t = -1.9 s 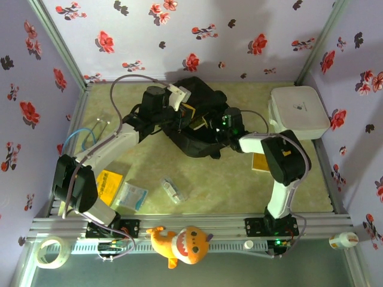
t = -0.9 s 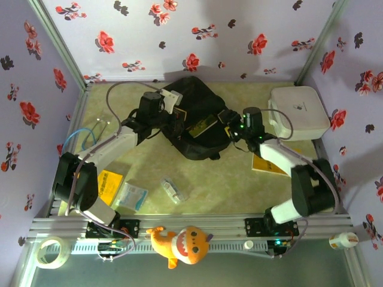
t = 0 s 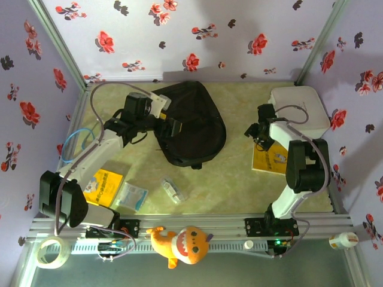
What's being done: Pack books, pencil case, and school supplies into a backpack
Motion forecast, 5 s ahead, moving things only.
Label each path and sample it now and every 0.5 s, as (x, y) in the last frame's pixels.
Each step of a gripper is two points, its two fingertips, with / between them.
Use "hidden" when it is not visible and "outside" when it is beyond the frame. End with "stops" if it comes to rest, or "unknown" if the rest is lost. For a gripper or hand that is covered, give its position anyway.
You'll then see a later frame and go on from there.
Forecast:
yellow book with brown picture: (277, 160) (271, 161) (263, 166) (260, 164) (258, 162) (256, 160) (254, 157) (253, 154) (251, 152) (249, 151) (216, 113)
left gripper: (180, 127)/(166, 118) (181, 117)/(174, 117) (203, 116)/(197, 118) (217, 130)/(210, 131) (230, 144)/(222, 145) (244, 158)/(235, 158) (243, 154)/(234, 155) (242, 149)/(234, 152) (241, 146)/(232, 149) (235, 144)/(231, 147) (203, 112)/(201, 115)
right gripper: (247, 132)/(256, 148) (236, 142)/(247, 152) (242, 146)/(252, 157) (248, 151)/(257, 162) (254, 157)/(262, 167) (260, 163)/(266, 172) (257, 160)/(264, 170) (255, 157)/(262, 168) (253, 155)/(260, 166) (251, 152)/(259, 165) (246, 130)/(256, 149)

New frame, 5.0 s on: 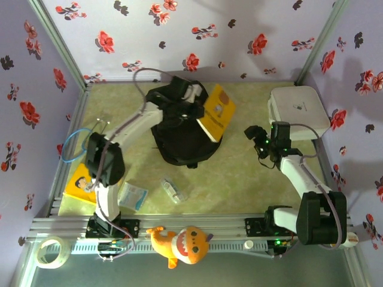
yellow book with brown picture: (216, 113) (202, 110) (188, 106) (174, 103) (174, 101) (174, 101) (177, 100) (192, 99) (221, 105) (240, 113) (246, 119)
left gripper: (203, 112)/(201, 115) (193, 111)/(191, 114) (182, 111)/(180, 114) (171, 110)/(169, 113) (171, 110)/(169, 113) (172, 110)/(170, 113) (173, 110)/(171, 113) (179, 107)/(173, 112) (195, 120)/(188, 123) (207, 134)/(200, 136) (211, 141)/(204, 144)
right gripper: (246, 130)/(256, 149) (226, 122)/(232, 142) (205, 114)/(207, 135) (185, 106)/(183, 128) (186, 106)/(183, 127) (187, 107)/(183, 124) (189, 108)/(187, 119) (203, 107)/(203, 113) (228, 114)/(229, 118) (243, 121)/(245, 125) (248, 126)/(250, 130)

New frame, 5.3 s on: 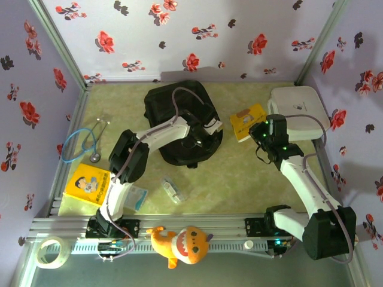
yellow book with brown picture: (250, 123) (250, 123) (251, 122) (240, 128) (224, 134) (215, 135) (208, 132) (197, 123) (192, 118) hidden (194, 120)
left gripper: (213, 145)/(207, 149) (212, 146)/(209, 148) (208, 134)/(206, 136) (206, 117)/(204, 119) (207, 109)/(205, 111) (208, 108)/(206, 110) (208, 108)/(206, 110) (208, 107)/(207, 110) (209, 106)/(207, 108) (208, 104)/(206, 107) (202, 102)/(199, 106)
right gripper: (251, 129)/(253, 133) (251, 130)/(253, 133) (252, 130)/(254, 134) (246, 137)/(248, 141) (234, 142)/(236, 145) (226, 141)/(227, 145) (218, 137)/(220, 141) (208, 128)/(210, 132) (201, 123)/(203, 127) (205, 118)/(209, 127) (222, 112)/(228, 127)

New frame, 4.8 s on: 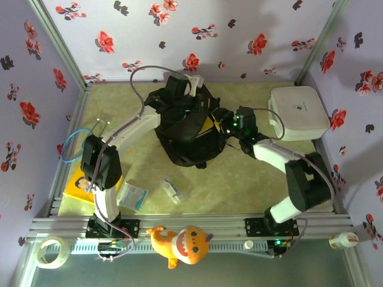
yellow book with boy picture: (94, 185) (94, 185) (94, 185) (94, 185) (108, 173) (123, 163) (133, 157) (133, 157) (133, 157) (134, 154) (135, 148)
white and blue plastic packet: (132, 196) (132, 196) (132, 196) (132, 196) (137, 196) (140, 196) stops
left gripper: (207, 103)/(205, 106) (196, 100)/(191, 105) (127, 135)/(122, 142) (119, 158)/(112, 168) (132, 151)/(124, 160) (143, 139)/(134, 149) (136, 140)/(129, 149) (127, 157)/(121, 166) (129, 157)/(123, 167) (129, 154)/(123, 164) (129, 147)/(126, 155)
right gripper: (212, 113)/(217, 128) (233, 112)/(241, 125) (226, 111)/(234, 123) (219, 111)/(228, 123) (218, 111)/(227, 123) (200, 113)/(209, 123) (167, 122)/(176, 129) (139, 143)/(149, 150) (141, 147)/(150, 152) stops

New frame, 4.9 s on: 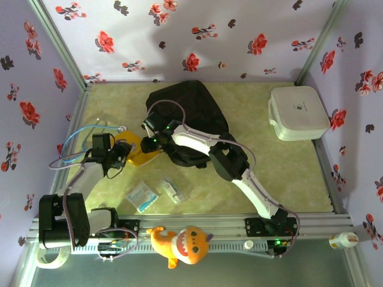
yellow book with boy picture: (135, 148) (134, 148) (147, 123) (159, 99) (167, 88) (172, 88) (195, 98) (227, 108) (237, 115) (247, 121) (251, 122)
left gripper: (130, 146)/(126, 155) (127, 149)/(126, 153) (140, 128)/(138, 131) (153, 107)/(151, 110) (161, 97)/(159, 100) (164, 96)/(162, 99) (179, 104)/(174, 109) (201, 121)/(194, 124) (206, 134)/(200, 138) (212, 148)/(205, 152) (212, 151)/(208, 153)
right gripper: (142, 147)/(151, 152) (141, 147)/(150, 152) (161, 127)/(168, 137) (181, 107)/(187, 122) (187, 97)/(189, 115) (187, 99)/(188, 110) (206, 107)/(207, 112) (231, 116)/(233, 120) (238, 122)/(240, 126) (245, 128)/(247, 132) (248, 129)/(250, 132)

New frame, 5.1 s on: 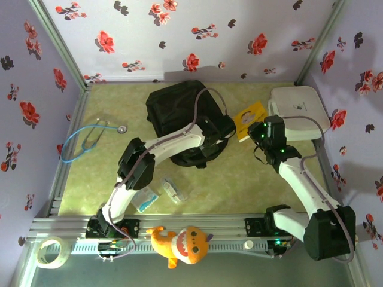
yellow book with boy picture: (252, 121) (257, 123) (246, 121) (232, 126) (221, 132) (207, 127) (199, 123) (196, 124) (197, 124) hidden hidden
left gripper: (211, 151)/(208, 153) (208, 148)/(206, 150) (208, 130)/(206, 132) (209, 124)/(207, 125) (209, 123)/(207, 124) (208, 121)/(205, 123) (205, 120)/(203, 122) (202, 119)/(200, 121) (202, 119)/(197, 123) (188, 122)/(182, 129) (163, 126)/(158, 132)
right gripper: (249, 129)/(251, 132) (253, 131)/(255, 135) (247, 129)/(249, 133) (239, 132)/(241, 136) (229, 136)/(231, 140) (215, 130)/(217, 133) (207, 123)/(209, 127) (207, 120)/(211, 128) (219, 120)/(226, 132) (230, 121)/(237, 133) (230, 121)/(236, 133)

